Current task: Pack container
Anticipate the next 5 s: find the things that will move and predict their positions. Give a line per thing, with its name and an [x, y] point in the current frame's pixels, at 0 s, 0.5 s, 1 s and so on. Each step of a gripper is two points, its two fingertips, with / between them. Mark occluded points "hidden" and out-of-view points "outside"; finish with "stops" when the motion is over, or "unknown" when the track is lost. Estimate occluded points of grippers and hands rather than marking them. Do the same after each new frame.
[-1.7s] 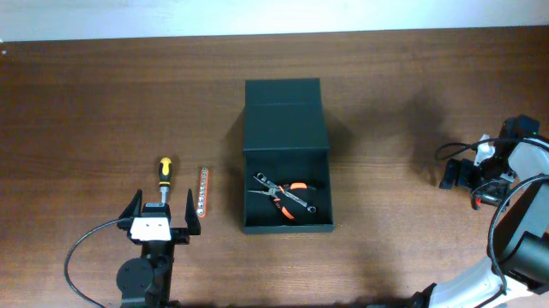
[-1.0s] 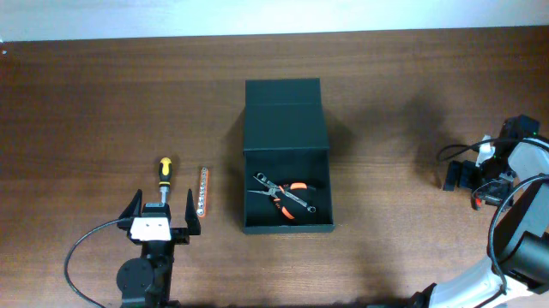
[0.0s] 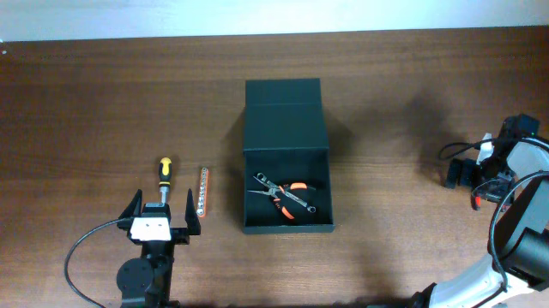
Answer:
red-handled cutting pliers: [490, 190] [490, 190] [490, 190] [487, 189] [483, 188] [479, 187] [486, 154] [492, 121] hidden hidden hidden
robot's right gripper: [447, 185]/[486, 198] [448, 183]/[488, 195] [448, 183]/[487, 195] [451, 183]/[480, 193] [457, 184]/[474, 191] [462, 186]/[469, 189] [465, 187]/[466, 188] [474, 122]/[474, 122] [330, 118]/[331, 118] [281, 185]/[281, 184] [272, 179]/[273, 178]

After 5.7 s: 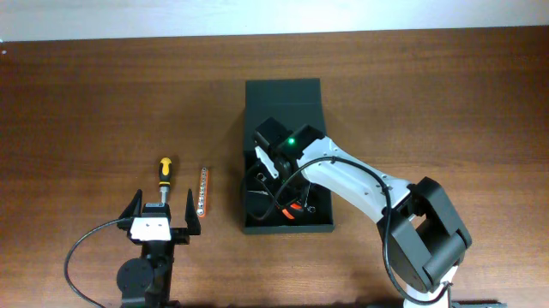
robot's left gripper: [142, 190]/[189, 190] [142, 190]/[189, 190] [142, 190]/[189, 190] [142, 190]/[189, 190] [142, 190]/[189, 190] [147, 189]/[193, 190] [123, 177]/[177, 179] [116, 161]/[165, 162] [124, 153]/[167, 152] [135, 164]/[175, 161] [139, 163]/[177, 160]
robot's right gripper: [285, 200]/[286, 200] [279, 208]/[296, 196] [276, 121]/[318, 98] [416, 69]/[473, 69] [465, 126]/[518, 140] [434, 152]/[478, 163] stops

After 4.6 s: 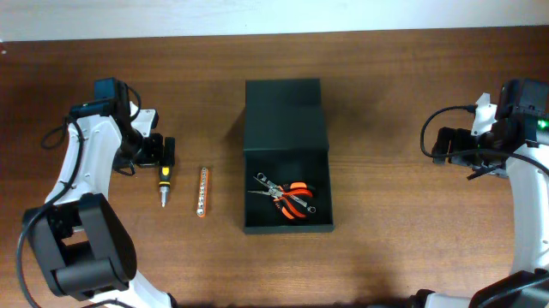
robot's left gripper: [136, 164]/[175, 162] [137, 163]/[176, 160] [130, 167]/[170, 162] [143, 172]/[182, 169] [145, 174]/[183, 171] [145, 172]/[183, 170] [145, 172]/[183, 170] [149, 174]/[186, 172] stops

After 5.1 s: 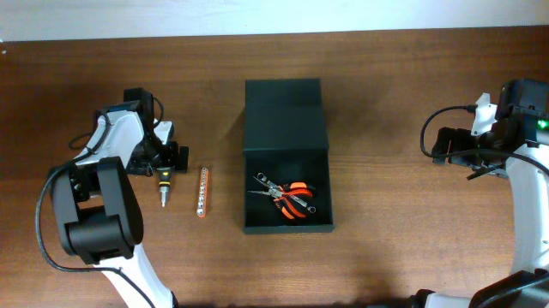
yellow and black screwdriver: [165, 180] [165, 180] [165, 180] [165, 180] [165, 180] [166, 180] [170, 169] [178, 143] [202, 126] [272, 151] [283, 167]
robot's left gripper: [150, 174]/[187, 172] [150, 175]/[187, 173] [150, 177]/[187, 175] [154, 176]/[183, 175] [161, 174]/[176, 173] [163, 174]/[176, 173] [167, 173]/[177, 173] [162, 155]/[172, 154] [210, 109]/[220, 111] [286, 138]/[295, 145] [292, 158]/[300, 165]

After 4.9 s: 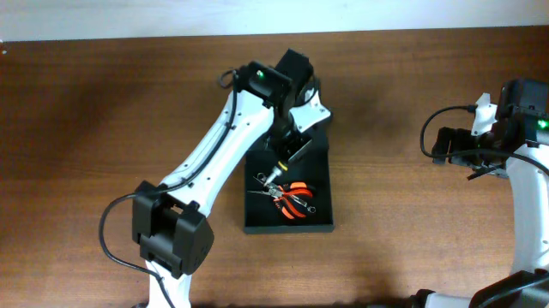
yellow and black screwdriver: [284, 163] [278, 181] [276, 197] [276, 202] stops
robot's left gripper: [294, 152]/[302, 159] [287, 174]/[295, 181] [286, 176]/[296, 184] [286, 163]/[303, 176] [249, 91]/[289, 113] [195, 92]/[241, 99] [173, 125]/[222, 130] [176, 159]/[220, 158] [178, 190]/[218, 185] [173, 192]/[213, 190] [178, 184]/[217, 182]

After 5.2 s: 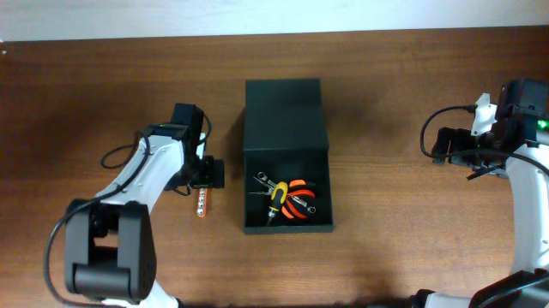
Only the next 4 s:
robot's left gripper: [181, 187]/[219, 184] [188, 191]/[225, 188] [188, 191]/[226, 188] [188, 191]/[225, 188] [188, 191]/[225, 188] [186, 191]/[224, 188] [185, 191]/[223, 188] [191, 191]/[217, 189] [198, 190]/[210, 189]

